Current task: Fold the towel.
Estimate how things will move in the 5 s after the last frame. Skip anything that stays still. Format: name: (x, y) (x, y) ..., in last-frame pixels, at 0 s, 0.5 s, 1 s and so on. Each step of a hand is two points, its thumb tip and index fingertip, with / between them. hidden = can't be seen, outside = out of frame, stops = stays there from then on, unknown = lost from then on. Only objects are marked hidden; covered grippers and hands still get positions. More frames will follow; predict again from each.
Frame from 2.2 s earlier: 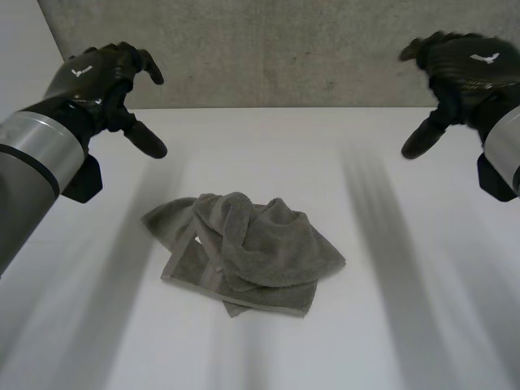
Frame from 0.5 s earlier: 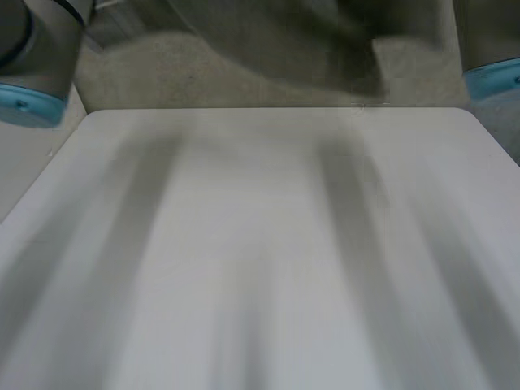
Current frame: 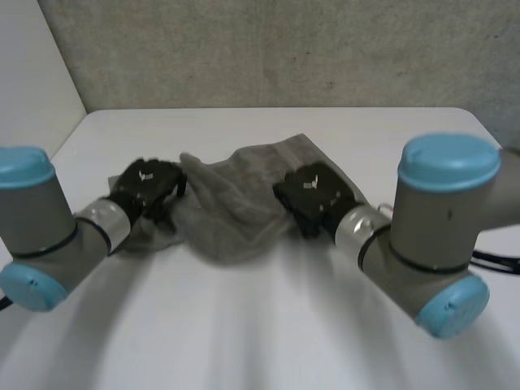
left hand: (170, 229)/(180, 197) (138, 245)/(158, 207) (137, 222)/(151, 181) (136, 199)/(143, 155) (153, 218)/(164, 170) (178, 265)/(200, 217) (175, 254)/(195, 214) (181, 243)/(197, 213) (186, 234)/(198, 215) (162, 196)/(166, 184) (125, 192)/(130, 180)
right hand: (309, 235)/(287, 206) (323, 266)/(301, 239) (326, 267)/(304, 239) (329, 268)/(306, 238) (330, 270)/(307, 239) (329, 273)/(305, 243) (328, 276)/(305, 246) (328, 279)/(306, 249) (329, 280)/(306, 250) (332, 236)/(310, 204) (334, 252)/(313, 209)

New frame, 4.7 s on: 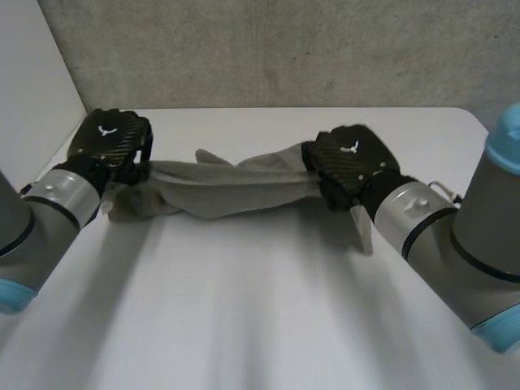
grey towel: (240, 187) (244, 206) (241, 204) (240, 154) (269, 171) (301, 231) (288, 240) (288, 241) (286, 241) (273, 237) (268, 222)
left hand: (145, 173)/(145, 163) (112, 205)/(119, 192) (107, 204)/(114, 191) (88, 138)/(85, 124) (95, 115)/(88, 101) (132, 156)/(133, 138) (180, 217)/(194, 173) (172, 217)/(185, 182) (151, 213)/(161, 198) (111, 200)/(118, 186) (84, 183)/(91, 167)
right hand: (334, 206)/(312, 172) (334, 283)/(314, 234) (338, 262)/(325, 232) (399, 130)/(386, 103) (413, 88)/(396, 64) (380, 149)/(361, 130) (373, 193)/(354, 169) (371, 204)/(351, 180) (371, 207)/(351, 183) (374, 202)/(353, 178) (386, 178)/(363, 156)

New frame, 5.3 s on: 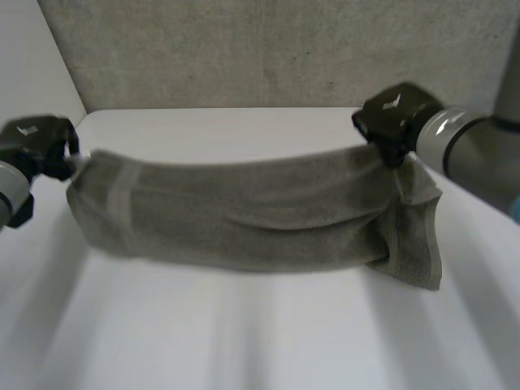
grey towel: (264, 213) (292, 167) (249, 179) (229, 190) (228, 195) (231, 197) (233, 199) (236, 201) (232, 196) (232, 182) (232, 168)
left hand: (67, 173)/(75, 155) (96, 80)/(98, 60) (98, 125)/(99, 107) (83, 168)/(87, 136) (105, 197)/(116, 154) (122, 206)/(133, 178) (106, 199)/(114, 183) (86, 186)/(93, 173) (77, 173)/(82, 162) (69, 152)/(75, 140) (62, 131)/(67, 119)
right hand: (393, 164)/(370, 142) (393, 55)/(375, 32) (368, 169)/(344, 148) (363, 234)/(334, 210) (365, 251)/(334, 222) (364, 258)/(333, 230) (368, 264)/(344, 237) (373, 269)/(360, 243) (382, 258)/(371, 234) (404, 213)/(393, 191) (426, 167)/(414, 147)

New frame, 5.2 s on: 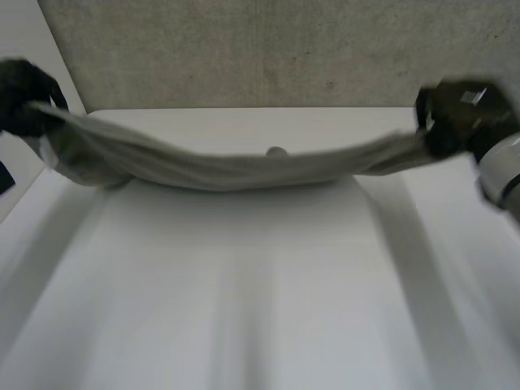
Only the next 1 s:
grey towel: (232, 163) (268, 203) (253, 69)
left hand: (58, 123)/(64, 110) (71, 148)/(84, 132) outside
right hand: (435, 149)/(422, 130) (461, 141)/(439, 115) outside

